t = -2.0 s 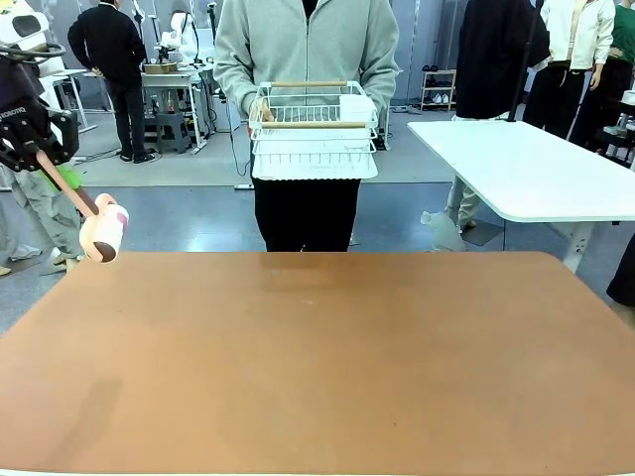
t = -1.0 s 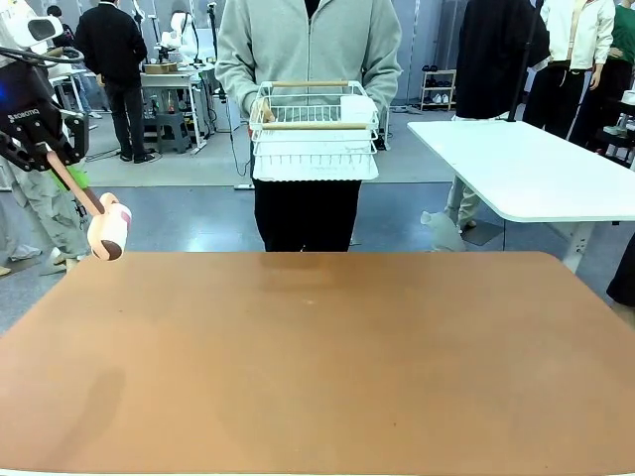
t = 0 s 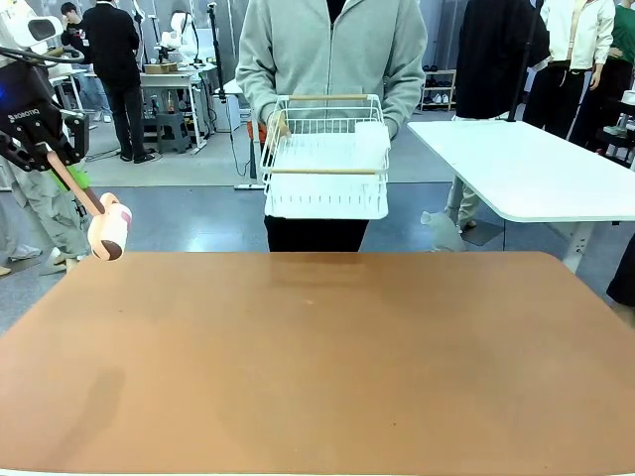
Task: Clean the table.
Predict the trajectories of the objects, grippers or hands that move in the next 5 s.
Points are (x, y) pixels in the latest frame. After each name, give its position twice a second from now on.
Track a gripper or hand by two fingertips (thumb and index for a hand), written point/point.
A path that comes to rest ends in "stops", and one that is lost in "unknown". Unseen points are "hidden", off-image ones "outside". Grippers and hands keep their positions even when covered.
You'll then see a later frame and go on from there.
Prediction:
white wire dish rack: (326, 161) (311, 206) (310, 252) (310, 277) (310, 287) (310, 293) stops
pink lint roller: (99, 214) (99, 214) (99, 214) (99, 214) (99, 214) (99, 214) (99, 214) (99, 214) (99, 214) (99, 214) (116, 209)
human hand on the left: (288, 135)/(276, 145) (267, 170)/(255, 179) (253, 209)/(241, 221) (248, 225)/(236, 236) (248, 226)/(239, 236) (247, 224)/(239, 233) (246, 220)/(239, 229) (245, 219)/(239, 228) (229, 221)/(225, 230) (226, 221)/(223, 230) (251, 218)/(245, 227)
human hand on the right: (377, 135)/(383, 145) (362, 167)/(371, 178) (366, 204)/(375, 217) (370, 221)/(378, 234) (374, 225)/(381, 236) (382, 227)/(386, 237) (389, 226)/(390, 237) (366, 224)/(368, 234) (345, 223)/(346, 233) (343, 224)/(345, 234) (370, 218)/(374, 228)
robot's left gripper: (83, 185)/(70, 188) (83, 185)/(70, 188) (83, 185)/(70, 188) (83, 185)/(70, 188) (83, 185)/(70, 188) (83, 185)/(70, 188) (83, 185)/(70, 188) (83, 185)/(70, 188) (83, 185)/(70, 188) (83, 185)/(70, 188) (102, 183)/(90, 188)

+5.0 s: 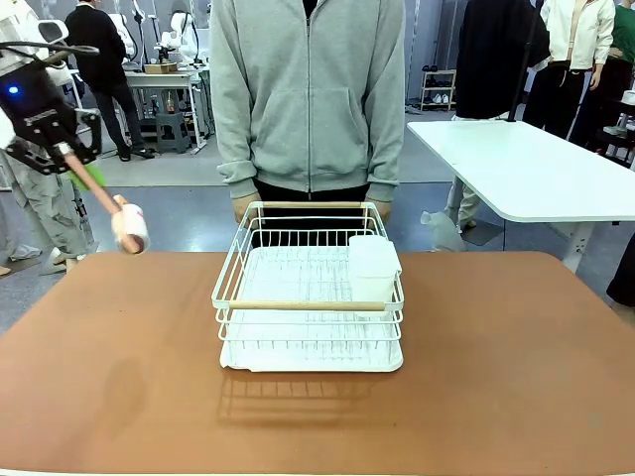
pink lint roller: (116, 209) (161, 194) (155, 216) (156, 225) (162, 240) (163, 256) (163, 260) (160, 266) (160, 271) stops
robot's left gripper: (102, 183)/(90, 188) (145, 171)/(138, 179) (144, 197)/(139, 205) (145, 209)/(142, 217) (152, 224)/(150, 232) (153, 242)/(150, 250) (153, 242)/(148, 256) (149, 245)/(138, 273) (139, 237)/(119, 271) (130, 244)/(85, 270) (125, 248)/(76, 272)

